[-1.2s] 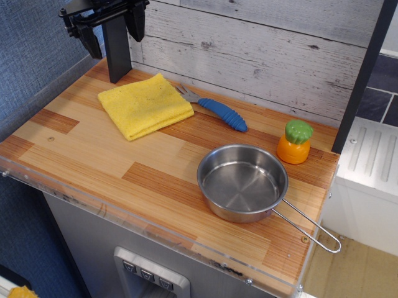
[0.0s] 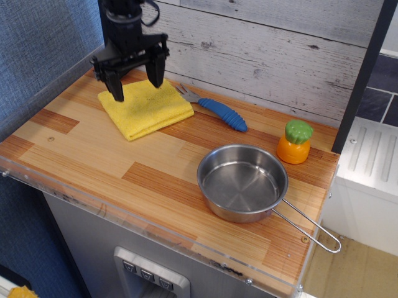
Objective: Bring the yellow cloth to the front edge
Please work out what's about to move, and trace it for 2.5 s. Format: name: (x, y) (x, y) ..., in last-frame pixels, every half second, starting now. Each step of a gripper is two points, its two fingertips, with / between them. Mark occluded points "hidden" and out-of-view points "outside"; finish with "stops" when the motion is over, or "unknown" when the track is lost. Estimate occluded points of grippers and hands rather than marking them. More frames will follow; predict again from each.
yellow cloth: (146, 106) (146, 107) (147, 108) (142, 136) (142, 159) (142, 167)
black robot gripper: (119, 101)/(158, 87) (130, 114)/(165, 103) (132, 119)/(166, 107) (125, 147)/(162, 133) (124, 166)/(166, 151) (117, 155)/(159, 137)

